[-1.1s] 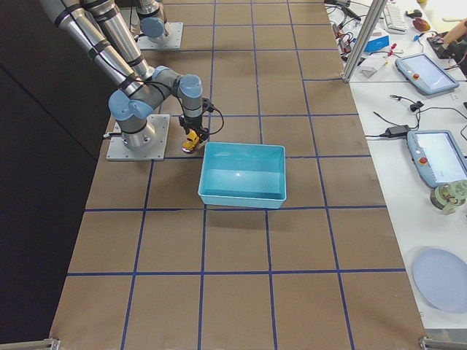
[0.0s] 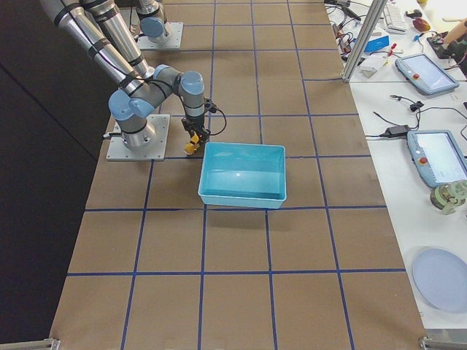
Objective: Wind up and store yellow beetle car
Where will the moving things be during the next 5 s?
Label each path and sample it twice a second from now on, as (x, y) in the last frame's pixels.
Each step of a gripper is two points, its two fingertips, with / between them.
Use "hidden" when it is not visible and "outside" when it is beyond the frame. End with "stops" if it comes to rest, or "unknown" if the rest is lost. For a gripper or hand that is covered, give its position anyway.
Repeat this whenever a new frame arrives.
yellow beetle toy car: (193, 143) (193, 141) (194, 133) (203, 136) (215, 143) (227, 150) (231, 161) (235, 171) (238, 178) stops
robot's right gripper: (192, 139)/(200, 144) (193, 136)/(200, 142) (193, 128)/(201, 135) (196, 120)/(205, 127) (213, 127)/(223, 132) (224, 145)/(235, 148) (230, 162)/(241, 165) (232, 171)/(243, 173) (232, 173)/(244, 175) (228, 170)/(249, 173) (228, 148)/(248, 156)

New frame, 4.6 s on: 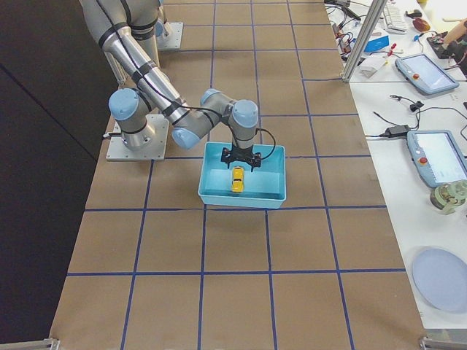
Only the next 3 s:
robot's right gripper: (229, 167)/(250, 170) (228, 139)/(247, 150) (242, 110)/(254, 126) (249, 80)/(255, 97) (244, 53)/(248, 67) (243, 47)/(246, 61) (243, 45)/(246, 59)

